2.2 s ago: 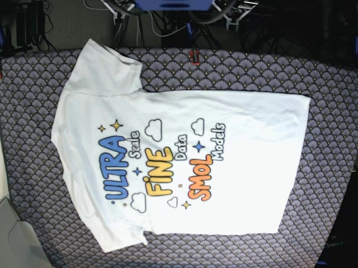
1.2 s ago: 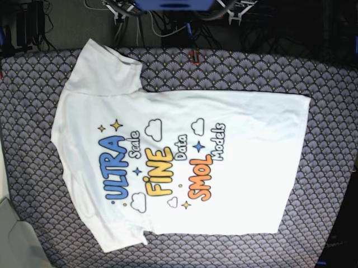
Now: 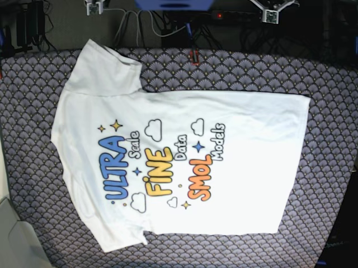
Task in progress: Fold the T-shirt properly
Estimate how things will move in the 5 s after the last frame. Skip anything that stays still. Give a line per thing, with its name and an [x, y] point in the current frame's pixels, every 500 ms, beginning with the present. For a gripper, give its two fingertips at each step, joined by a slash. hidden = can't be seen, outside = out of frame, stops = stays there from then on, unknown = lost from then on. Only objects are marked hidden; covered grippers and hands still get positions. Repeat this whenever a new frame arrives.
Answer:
robot's left gripper: [257, 20]/[257, 20] [267, 56]/[267, 56] [296, 76]/[284, 77] [299, 76]/[286, 77] [299, 76]/[286, 77] [299, 77]/[287, 78] [317, 90]/[305, 93] [321, 96]/[311, 99] [319, 102]/[309, 106] [309, 105]/[299, 108] [309, 104]/[299, 107]
robot's right gripper: [108, 5]/[107, 5] [88, 36]/[81, 36] [86, 71]/[77, 72] [81, 66]/[73, 67] [89, 65]/[80, 66] [96, 67]/[93, 67] [94, 68]/[92, 68] stops

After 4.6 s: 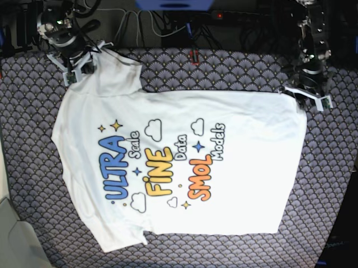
white printed T-shirt: [173, 156] [173, 156] [173, 156] [173, 156] [173, 157] [172, 162] [172, 175] [174, 181] [175, 183] stops
robot's left gripper: [309, 105]/[299, 108] [309, 104]/[299, 107] [300, 106]/[299, 106] [300, 108]/[299, 108] [309, 108]/[308, 108] [318, 131]/[318, 131] [320, 159]/[319, 160] [309, 176]/[308, 176] [307, 186]/[307, 186] [298, 192]/[297, 192] [299, 193]/[299, 193]
robot's right gripper: [92, 69]/[91, 69] [92, 69]/[91, 69] [93, 69]/[91, 69] [89, 71]/[88, 72] [81, 88]/[80, 88] [73, 111]/[72, 112] [63, 147]/[62, 147] [71, 168]/[70, 168] [81, 179]/[80, 179] [82, 182]/[81, 182] [86, 184]/[85, 185]

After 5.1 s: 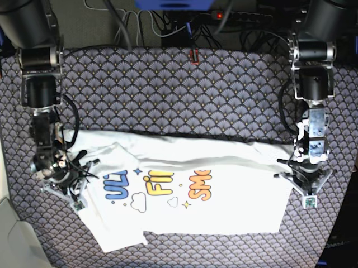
robot's left gripper: [299, 193]/[299, 193] [300, 198]/[299, 198] [306, 193]/[299, 193] [315, 167]/[303, 168] [309, 154]/[298, 156] [314, 148]/[303, 149] [316, 155]/[302, 158] [306, 163]/[291, 165] [304, 163]/[289, 165] [305, 162]/[290, 165] [312, 154]/[299, 158]
robot's right gripper: [85, 185]/[84, 186] [86, 188]/[85, 188] [87, 187]/[83, 189] [75, 173]/[60, 180] [79, 170]/[64, 176] [72, 190]/[57, 196] [70, 156]/[55, 162] [73, 148]/[58, 155] [73, 145]/[58, 152] stops

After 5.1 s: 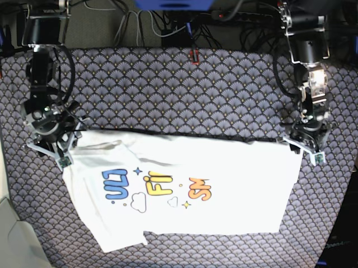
white printed T-shirt: [176, 184] [176, 184] [176, 184] [176, 184] [176, 184] [175, 183] [175, 174] [175, 153] [176, 134] [177, 128] [177, 127]
robot's left gripper: [309, 150]/[296, 153] [310, 152]/[296, 155] [299, 152]/[296, 153] [298, 153]/[296, 153] [298, 153]/[297, 153] [300, 152]/[299, 152] [304, 140]/[303, 140] [319, 124]/[318, 124] [314, 95]/[312, 95] [318, 87]/[317, 87] [332, 86]/[307, 88]
robot's right gripper: [74, 144]/[59, 151] [74, 144]/[59, 151] [75, 140]/[60, 147] [70, 134]/[56, 140] [65, 135]/[51, 140] [63, 137]/[61, 137] [58, 124]/[56, 125] [55, 102]/[54, 103] [54, 77]/[53, 78] [56, 76]/[55, 77] [62, 72]/[49, 80]

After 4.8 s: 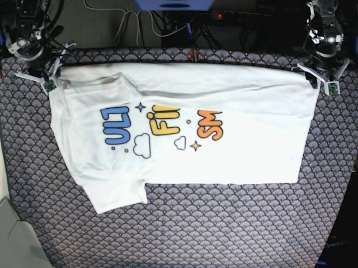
robot's left gripper: [326, 86]/[313, 87] [336, 92]/[311, 94] outside/[334, 138] [331, 181]/[305, 186] [319, 180]/[295, 184] [318, 180]/[294, 183] [318, 180]/[294, 184] [318, 180]/[294, 184] [314, 180]/[291, 185] [303, 178]/[279, 180] [301, 176]/[277, 179]
robot's right gripper: [59, 75]/[53, 78] [44, 80]/[30, 86] [38, 109]/[23, 116] [65, 163]/[51, 170] [75, 171]/[63, 175] [88, 176]/[76, 182] [87, 180]/[74, 184] [88, 174]/[76, 178] [80, 177]/[78, 178] [80, 177]/[78, 177] [80, 174]/[79, 175]

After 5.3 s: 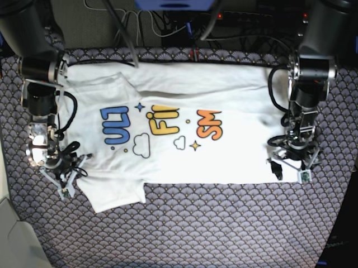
white printed T-shirt: [177, 127] [177, 127] [177, 127] [178, 124] [180, 113] [180, 103] [178, 95] stops
robot's left gripper: [303, 172]/[279, 177] [291, 174]/[290, 174] [288, 178]/[287, 178] [298, 172]/[297, 172] [312, 156]/[311, 157] [319, 133]/[318, 133] [317, 120]/[317, 120] [313, 102]/[313, 102] [323, 101]/[308, 105] [324, 107]/[308, 111] [323, 106]/[307, 111]
robot's right gripper: [80, 174]/[79, 175] [80, 174]/[79, 175] [79, 176]/[77, 177] [74, 164]/[72, 165] [62, 144]/[61, 145] [61, 122]/[59, 123] [58, 105]/[57, 106] [60, 95]/[58, 96] [56, 91]/[45, 97] [35, 103]/[23, 106] [68, 131]/[56, 137]

